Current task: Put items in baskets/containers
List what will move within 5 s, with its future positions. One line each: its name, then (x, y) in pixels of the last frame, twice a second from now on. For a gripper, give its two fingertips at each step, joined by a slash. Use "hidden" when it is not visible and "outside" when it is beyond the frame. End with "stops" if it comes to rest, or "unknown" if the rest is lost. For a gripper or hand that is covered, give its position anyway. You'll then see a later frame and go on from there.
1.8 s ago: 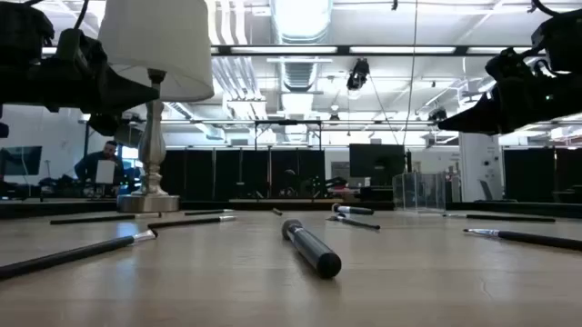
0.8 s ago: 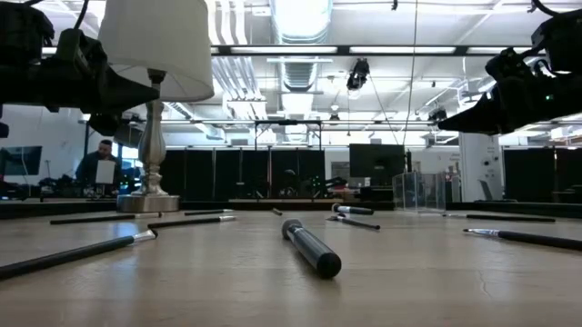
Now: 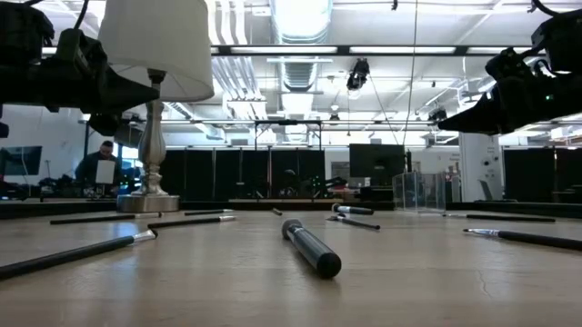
thin black makeup brush: (499, 217) (499, 217) (499, 217) (499, 217) (499, 217) (499, 217) (499, 217) (499, 217) (494, 212) (466, 187) (429, 160)
robot's right gripper: (439, 127)/(439, 127) (439, 127)/(439, 127) (437, 117)/(437, 118) (435, 68)/(435, 68) (428, 111)/(428, 112) (447, 160)/(447, 160) (449, 194)/(453, 195) (449, 218)/(454, 218) (451, 217)/(451, 217) (431, 168)/(431, 168) (392, 94)/(392, 94)

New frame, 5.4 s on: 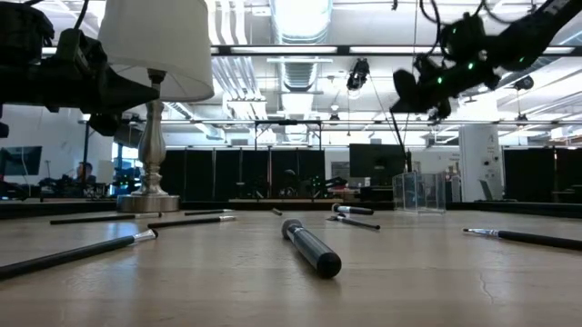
thin black makeup brush: (399, 138) (398, 160) (403, 172) (404, 178) (404, 183) (404, 187) stops
robot's left gripper: (155, 107)/(155, 107) (155, 107)/(155, 107) (155, 107)/(155, 107) (155, 107)/(155, 107) (155, 107)/(155, 107) (155, 106)/(155, 106) (157, 93)/(157, 93) (176, 120)/(176, 120) (219, 173)/(219, 173) (245, 186)/(245, 186) (209, 198)/(213, 199)
robot's right gripper: (389, 113)/(390, 113) (387, 135)/(388, 135) (389, 145)/(390, 145) (395, 159)/(395, 159) (396, 162)/(398, 162) (400, 155)/(401, 155) (402, 134)/(402, 134) (403, 119)/(403, 119) (406, 129)/(406, 129) (411, 133)/(411, 133) (410, 133)/(410, 133)

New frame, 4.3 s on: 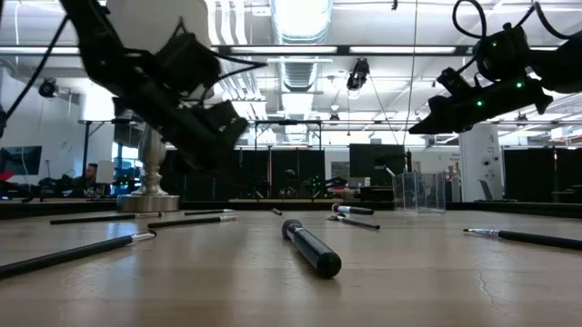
thin black makeup brush: (209, 213) (209, 213) (209, 213) (209, 213) (193, 213) (202, 213) (213, 213) (232, 215) (252, 216) (256, 217) (258, 217)
robot's left gripper: (247, 186)/(247, 186) (222, 199)/(223, 199) (204, 203)/(208, 204) (191, 206)/(195, 206) (185, 209)/(189, 209) (179, 213)/(181, 213) (181, 214)/(181, 214) (191, 197)/(191, 197) (227, 180)/(230, 179) (255, 190)/(263, 188) (227, 193)/(234, 195)

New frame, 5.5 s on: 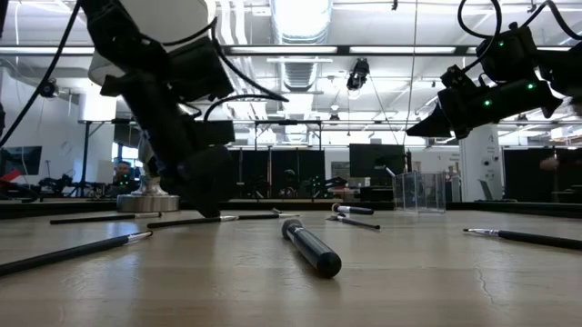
robot's left gripper: (209, 215)/(214, 217) (206, 225)/(206, 226) (206, 231)/(206, 231) (220, 216)/(220, 216) (215, 217)/(215, 217) (225, 211)/(225, 211) (226, 214)/(228, 214) (224, 230)/(224, 230) (218, 242)/(218, 242) stops
robot's right gripper: (406, 134)/(406, 134) (402, 131)/(402, 131) (376, 146)/(376, 147) (327, 166)/(330, 176) (299, 194)/(306, 203) (295, 196)/(302, 201) (294, 195)/(301, 200) (295, 197)/(302, 202) (306, 210)/(309, 209) (312, 211)/(311, 209) (303, 219)/(302, 218)

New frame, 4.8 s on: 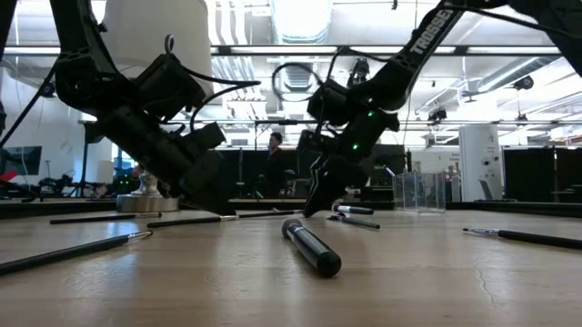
thin black makeup brush: (266, 214) (266, 214) (266, 201) (264, 189) (255, 181) (250, 174) (260, 163) (287, 119) (284, 105) (282, 92) (322, 91)
robot's left gripper: (220, 241)/(220, 241) (221, 241)/(221, 241) (229, 212)/(231, 211) (249, 180)/(252, 179) (244, 181)/(247, 181) (241, 186)/(243, 185) (240, 191)/(240, 191) (256, 137)/(256, 137) (284, 95)/(285, 95) (289, 98)/(290, 97) (286, 101)/(289, 96)
robot's right gripper: (305, 215)/(304, 214) (305, 216)/(305, 216) (306, 195)/(306, 195) (301, 186)/(301, 185) (294, 178)/(294, 177) (290, 171)/(289, 170) (300, 163)/(297, 161) (323, 117)/(323, 117) (318, 58)/(319, 66) (290, 58)/(293, 68) (292, 58)/(292, 58)

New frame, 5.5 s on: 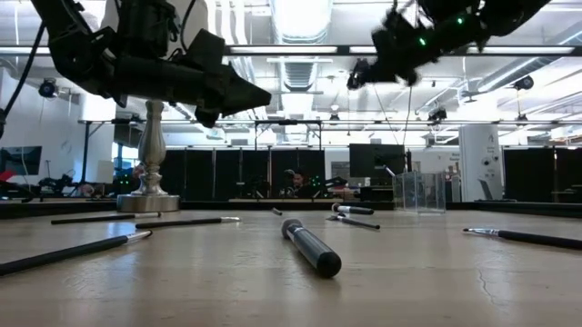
thin black makeup brush: (374, 93) (401, 150) (405, 177) (406, 185) stops
robot's left gripper: (268, 102)/(269, 99) (268, 101)/(268, 101) (267, 106)/(267, 106) (267, 109)/(267, 109) (266, 112)/(266, 112) (264, 122)/(264, 122) (247, 162)/(247, 162) (230, 195)/(234, 195) (230, 216)/(235, 216) (232, 222)/(232, 222) (242, 207)/(242, 207)
robot's right gripper: (360, 87)/(360, 87) (399, 139)/(399, 139) (394, 161)/(394, 161) (398, 169)/(399, 169) (395, 166)/(399, 166) (389, 130)/(389, 130) (386, 113)/(386, 113) (386, 119)/(386, 119) stops

